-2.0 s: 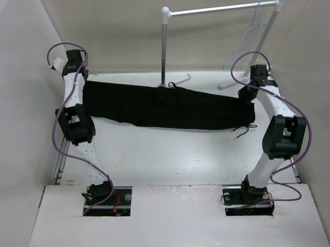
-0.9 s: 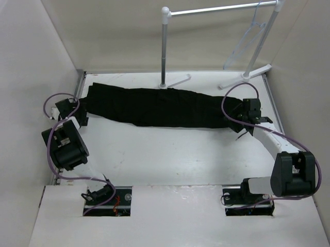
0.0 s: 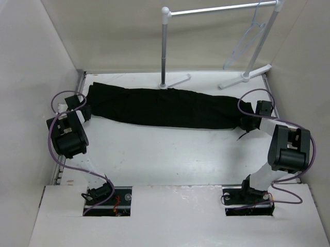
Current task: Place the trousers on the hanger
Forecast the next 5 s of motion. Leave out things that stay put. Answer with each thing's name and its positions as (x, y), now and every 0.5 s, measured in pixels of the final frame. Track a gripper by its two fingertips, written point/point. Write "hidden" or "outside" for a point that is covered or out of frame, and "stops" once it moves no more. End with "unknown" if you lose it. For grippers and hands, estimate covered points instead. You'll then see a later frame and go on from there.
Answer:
black trousers: (168, 108) (165, 122) (165, 128) (165, 129) (165, 129) (166, 128) (180, 128) (200, 128) (179, 129) (156, 129) (131, 130)
robot's left gripper: (90, 112)/(90, 111) (79, 129)/(79, 127) (72, 128)/(75, 117) (101, 111)/(107, 102) (129, 119)/(137, 112) (135, 121)/(144, 114) (135, 121)/(144, 115) (157, 102)/(168, 98) (108, 114)/(119, 105) (89, 133)/(96, 121) (79, 141)/(84, 127)
robot's right gripper: (239, 125)/(239, 125) (246, 133)/(246, 133) (248, 137)/(248, 137) (244, 124)/(249, 138) (250, 133)/(254, 148) (254, 133)/(256, 144) (259, 130)/(259, 131) (273, 100)/(274, 101) (215, 97)/(216, 98) (155, 93)/(156, 93) (104, 109)/(111, 109)

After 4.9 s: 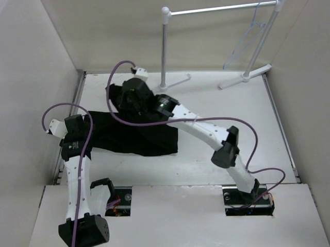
black trousers: (132, 130) (126, 133) (126, 133) (124, 134) (141, 132) (143, 132) stops
robot's left gripper: (82, 140)/(88, 127) (68, 132)/(74, 117) (95, 133)/(102, 122) (90, 140)/(96, 129) (104, 135)/(111, 125) (99, 123)/(105, 113) (107, 126)/(112, 118) (105, 116)/(111, 106) (140, 116)/(143, 115) (142, 118)/(147, 116) (143, 120)/(148, 117)
robot's right gripper: (117, 99)/(118, 99) (128, 118)/(140, 119) (171, 137)/(181, 138) (163, 144)/(169, 147) (183, 144)/(183, 144) (193, 127)/(194, 129) (177, 118)/(177, 118) (180, 107)/(187, 112) (229, 55)/(231, 57) (238, 44)/(243, 51) (228, 46)/(229, 47)

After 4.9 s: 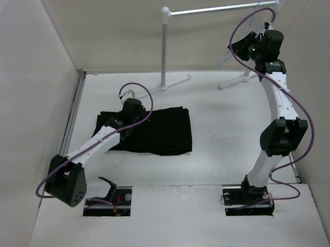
light blue wire hanger: (243, 37) (243, 35) (231, 56) (213, 95) (207, 114) (206, 121) (195, 128) (191, 131) (190, 131) (188, 131) (182, 131)
robot's left gripper: (143, 120)/(148, 117) (141, 120)/(150, 117) (152, 96)/(162, 91) (198, 92)/(208, 92) (202, 109)/(210, 110) (206, 115)/(208, 115) (194, 123)/(195, 123) (183, 129)/(184, 129) (183, 128)/(184, 128) (181, 128)/(183, 128) (175, 130)/(176, 130)
robot's right gripper: (229, 46)/(230, 47) (230, 44)/(230, 44) (221, 63)/(221, 63) (204, 112)/(204, 112) (201, 126)/(201, 126) (203, 132)/(204, 132) (209, 130)/(209, 130) (190, 127)/(194, 129) (182, 127)/(186, 130) (183, 128)/(189, 133) (187, 130)/(187, 130)

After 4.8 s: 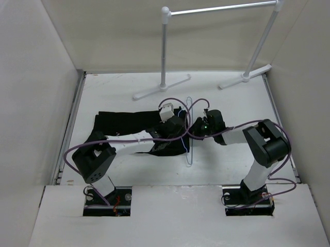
black trousers: (142, 132) (155, 130) (164, 129) (165, 129) (168, 128) (174, 125) (178, 122) (182, 114) (199, 93) (218, 70) (231, 61)
light blue wire hanger: (187, 131) (171, 130) (159, 131) (160, 128) (164, 120) (171, 111) (177, 108) (181, 101) (199, 75) (217, 47) (231, 37)
robot's left gripper: (179, 129)/(181, 129) (164, 126)/(166, 126) (147, 132)/(148, 131) (160, 123)/(162, 123) (165, 110)/(167, 110) (171, 97)/(173, 98) (179, 100)/(181, 100) (179, 99)/(184, 100) (170, 94)/(183, 95) (151, 97)/(163, 96) (151, 104)/(162, 102)
robot's right gripper: (183, 134)/(184, 134) (198, 125)/(198, 125) (208, 127)/(208, 127) (204, 133)/(205, 133) (205, 120)/(211, 125) (190, 93)/(194, 95) (174, 94)/(177, 97) (177, 93)/(177, 93) (193, 68)/(193, 68) (216, 32)/(217, 32) (234, 24)/(234, 25)

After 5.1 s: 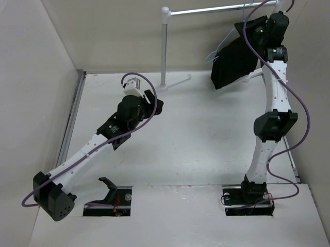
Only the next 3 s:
black trousers: (235, 60) (236, 61) (234, 63) (231, 65) stops
light blue wire hanger: (235, 35) (237, 35) (236, 39) (236, 40) stops
robot's left gripper: (152, 104)/(162, 102) (154, 105)/(164, 103) (154, 105)/(164, 102) (152, 104)/(162, 101) (145, 101)/(163, 95) (152, 126)/(171, 122) (156, 134)/(175, 131)
robot's right gripper: (236, 24)/(236, 25) (238, 24)/(238, 24) (237, 26)/(238, 29) (236, 25)/(240, 41) (245, 35)/(251, 50) (230, 107)/(241, 119) (222, 139)/(222, 139)

